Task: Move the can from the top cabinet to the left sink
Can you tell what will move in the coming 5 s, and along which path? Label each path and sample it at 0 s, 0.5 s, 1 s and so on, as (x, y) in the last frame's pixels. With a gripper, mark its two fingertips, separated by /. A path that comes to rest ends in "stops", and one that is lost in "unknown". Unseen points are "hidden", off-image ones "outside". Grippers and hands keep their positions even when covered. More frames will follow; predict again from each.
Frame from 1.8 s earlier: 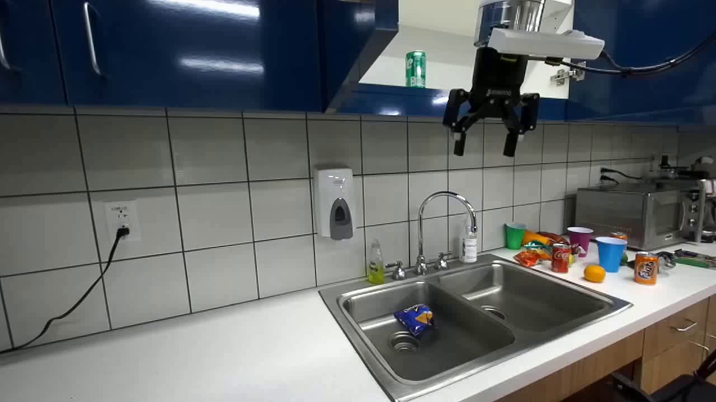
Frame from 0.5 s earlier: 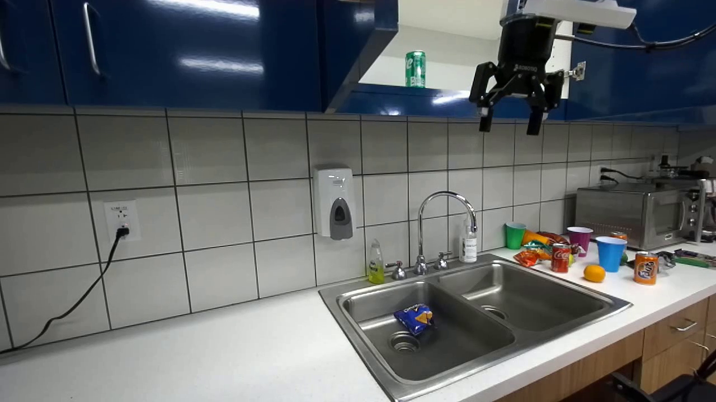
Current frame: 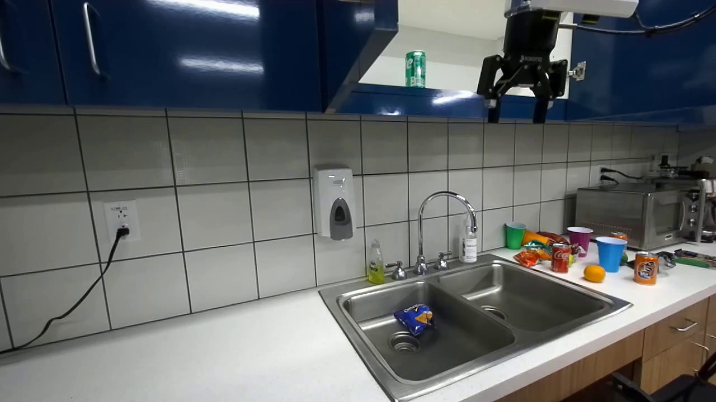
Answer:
gripper: (535, 123)/(495, 123) (527, 109)/(488, 110) (513, 95)/(475, 96) (501, 75)/(465, 76) (485, 61)/(450, 63) (478, 60)/(444, 61) (478, 60)/(444, 61) (478, 59)/(444, 60) (471, 57)/(439, 58) (462, 59)/(431, 61) (450, 63)/(421, 65)

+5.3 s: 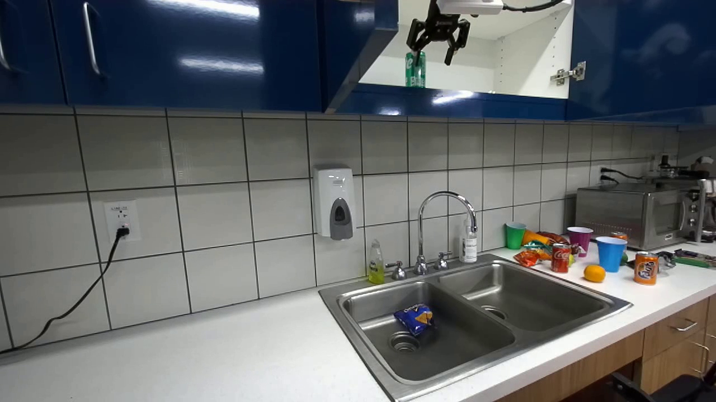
green soda can: (415, 70) (415, 70) (415, 70) (415, 70) (415, 70) (415, 70) (414, 70) (414, 70) (414, 65) (414, 55) (420, 46)
gripper: (446, 63)/(417, 65) (439, 65)/(411, 67) (433, 67)/(406, 69) (430, 69)/(403, 72) (428, 70)/(401, 72) (427, 70)/(400, 73) (422, 73)/(404, 75) (422, 73)/(404, 75) (422, 68)/(404, 69) (423, 54)/(405, 56) (429, 46)/(410, 48)

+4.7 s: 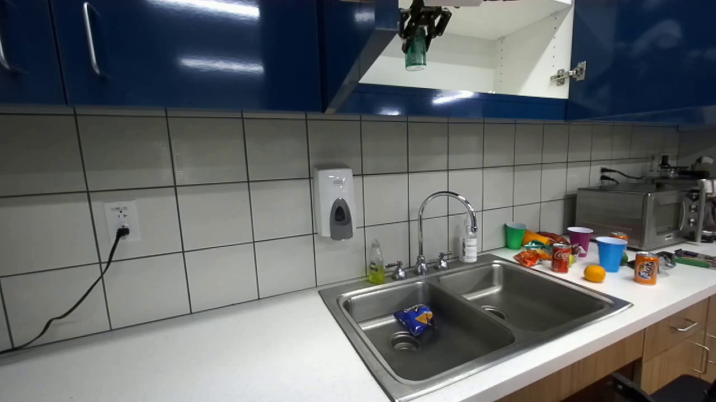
green soda can: (415, 49) (425, 43) (441, 41) (461, 52) (466, 82) (463, 111) (463, 135) (460, 161) (456, 187) (452, 212) (450, 233)
gripper: (424, 49)/(406, 51) (434, 44)/(414, 46) (450, 42)/(429, 44) (471, 52)/(448, 54) (476, 82)/(455, 85) (470, 112)/(449, 115) (471, 135)/(451, 139) (469, 158)/(448, 163) (463, 191)/(443, 196) (457, 211)/(439, 216) (456, 232)/(438, 238)

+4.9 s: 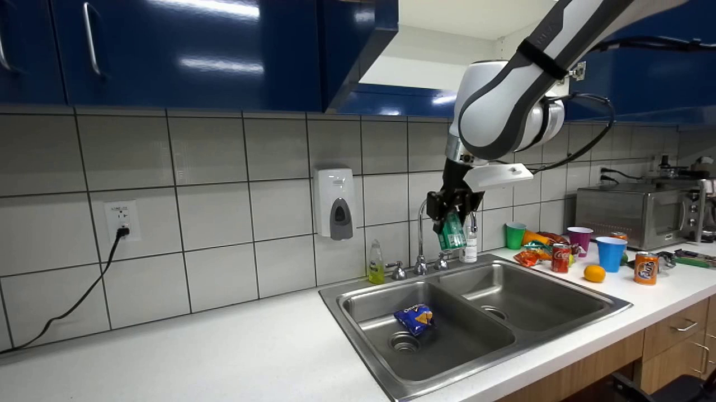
green soda can: (450, 230) (450, 240) (451, 248) (452, 251) (452, 259) (452, 281) (451, 300) (446, 312) (442, 323) (435, 334) (428, 343)
gripper: (456, 226)/(438, 232) (456, 243)/(438, 249) (456, 243)/(438, 249) (457, 244)/(439, 251) (458, 252)/(440, 258) (457, 274)/(440, 281) (455, 294)/(439, 301) (448, 305)/(433, 313) (445, 316)/(430, 324) (439, 326)/(425, 335) (431, 335)/(417, 344)

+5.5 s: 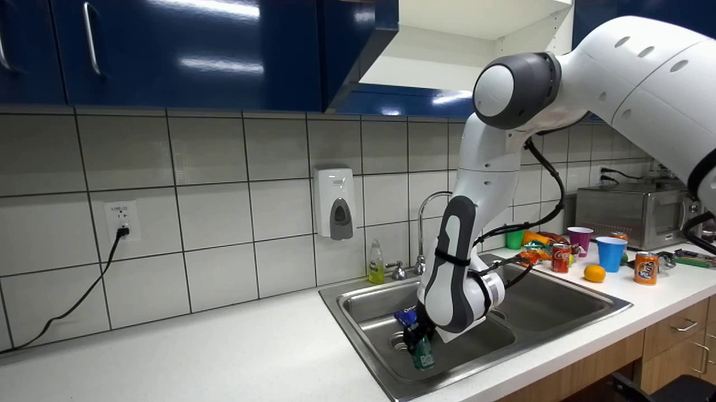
green soda can: (421, 352) (415, 352) (410, 351) (405, 350) (405, 349) (404, 346) stops
gripper: (425, 342)/(411, 352) (417, 347)/(403, 357) (407, 341)/(393, 350) (408, 337)/(388, 351) (408, 336)/(387, 350) (402, 329)/(381, 342) (398, 317)/(377, 330) (399, 310)/(378, 323) (404, 307)/(382, 320) (415, 315)/(392, 329) (422, 322)/(399, 337)

